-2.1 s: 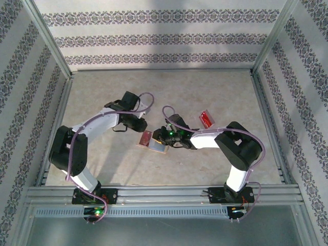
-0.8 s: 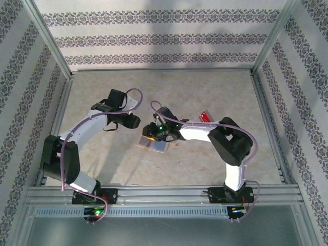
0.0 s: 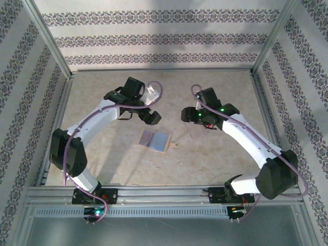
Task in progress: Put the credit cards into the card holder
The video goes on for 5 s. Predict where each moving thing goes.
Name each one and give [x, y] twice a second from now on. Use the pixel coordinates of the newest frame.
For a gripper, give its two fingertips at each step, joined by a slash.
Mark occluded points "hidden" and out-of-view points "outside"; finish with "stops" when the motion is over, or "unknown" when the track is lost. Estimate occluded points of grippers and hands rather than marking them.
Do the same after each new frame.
robot's left gripper: [149, 107]/[159, 119] [176, 110]/[184, 123] [186, 115]/[196, 126] [187, 116]/[197, 127] [184, 118]/[194, 128] stops
robot's right gripper: [184, 116]/[195, 118] [207, 116]/[219, 118] [208, 118]/[220, 118] [207, 119]/[218, 119] [206, 120]/[217, 120] [207, 120]/[218, 120] [209, 120]/[220, 120] stops

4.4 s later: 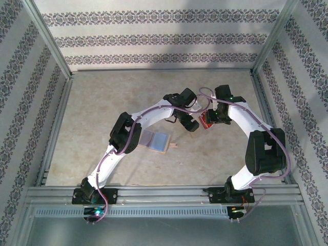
red credit card: [206, 120] [205, 120] [205, 120] [205, 120] [205, 120] [205, 120] [205, 120] [206, 119] [207, 116] [209, 109] [199, 106]
robot's left gripper: [184, 118]/[194, 128] [184, 117]/[194, 129] [184, 117]/[194, 129] [184, 117]/[194, 129] [184, 117]/[194, 129] [184, 117]/[194, 129] [184, 117]/[194, 129] [184, 117]/[194, 129] [184, 117]/[194, 128] [185, 111]/[195, 124] [172, 103]/[182, 117]
robot's right gripper: [210, 120]/[220, 120] [211, 120]/[220, 119] [208, 123]/[218, 122] [211, 123]/[218, 122] [212, 122]/[217, 121] [212, 122]/[215, 122] [212, 122]/[213, 122] [210, 122]/[210, 122] [209, 120]/[209, 120] [212, 113]/[212, 113] [201, 112]/[201, 112]

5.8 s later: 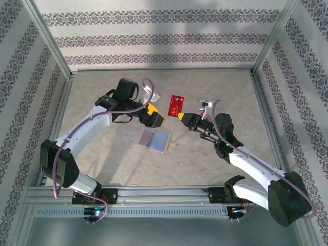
red credit card: [176, 106] [170, 107] [166, 109] [166, 111] [167, 111] [168, 113] [168, 119] [164, 131] [160, 140] [157, 145] [156, 145]
robot's left gripper: [158, 112]/[165, 122] [163, 113]/[166, 115] [165, 110]/[165, 110] [165, 113]/[165, 113] [165, 113]/[165, 113] [166, 113]/[166, 114] [157, 113]/[159, 115] [142, 130]/[144, 131] [140, 136]/[140, 136] stops
robot's right gripper: [179, 114]/[179, 114] [173, 116]/[173, 116] [170, 117]/[170, 117] [174, 115]/[175, 115] [171, 113]/[172, 114] [171, 113]/[171, 113] [174, 119]/[174, 119] [165, 134]/[165, 134] [164, 140]/[164, 140] [160, 145]/[160, 145] [159, 145]/[159, 145]

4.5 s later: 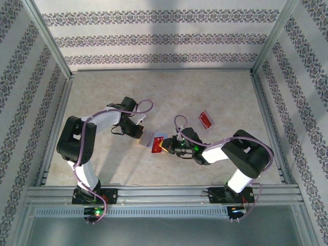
red credit card: [157, 145] [156, 145] [155, 143] [154, 141] [155, 139] [154, 139] [154, 139] [155, 138] stops
robot's right gripper: [160, 145]/[160, 145] [159, 145]/[159, 145] [158, 144]/[158, 144] [157, 141]/[157, 141] [158, 139]/[158, 139] [157, 139]/[157, 139] [157, 139]/[157, 139] [158, 139]/[158, 139] stops

